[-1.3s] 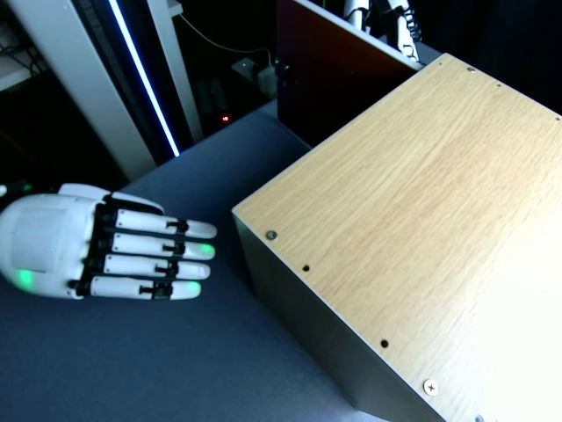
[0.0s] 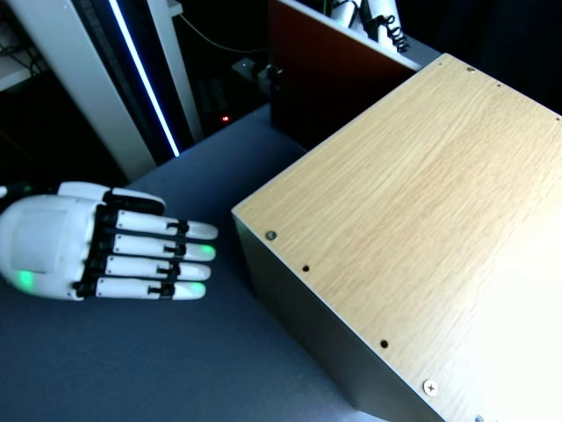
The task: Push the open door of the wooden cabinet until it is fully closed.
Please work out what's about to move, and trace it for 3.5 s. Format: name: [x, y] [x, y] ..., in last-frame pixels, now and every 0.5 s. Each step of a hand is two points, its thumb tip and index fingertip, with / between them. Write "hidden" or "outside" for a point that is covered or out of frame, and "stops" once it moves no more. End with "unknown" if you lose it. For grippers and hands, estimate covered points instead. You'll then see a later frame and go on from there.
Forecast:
reddish-brown cabinet door: [335, 94] [310, 122] [303, 135] [302, 137] [301, 148] hidden hidden hidden
right robot hand: [335, 37]/[386, 86] [321, 52]/[367, 98] [310, 57]/[352, 106] [300, 69]/[336, 120] [296, 87]/[329, 137] [295, 85]/[328, 136] [296, 78]/[328, 129] [296, 71]/[328, 123]

